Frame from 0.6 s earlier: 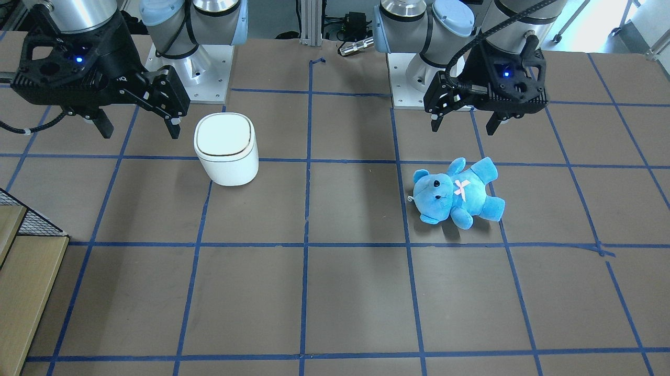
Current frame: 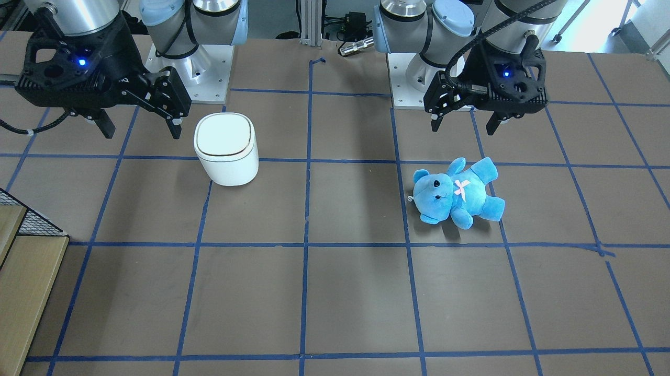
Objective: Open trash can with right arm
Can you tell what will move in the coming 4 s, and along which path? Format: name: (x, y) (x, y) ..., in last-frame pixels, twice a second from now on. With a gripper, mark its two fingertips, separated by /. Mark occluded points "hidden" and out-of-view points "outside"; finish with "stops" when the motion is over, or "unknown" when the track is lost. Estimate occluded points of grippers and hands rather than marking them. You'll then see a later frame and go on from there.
robot's right gripper: (175, 135)/(114, 133) (186, 135)/(132, 134) (201, 129)/(194, 129) (210, 129)/(210, 129) (216, 134)/(215, 134) (218, 135)/(217, 135) (222, 128)/(196, 127) (204, 120)/(151, 117) (175, 119)/(116, 113)

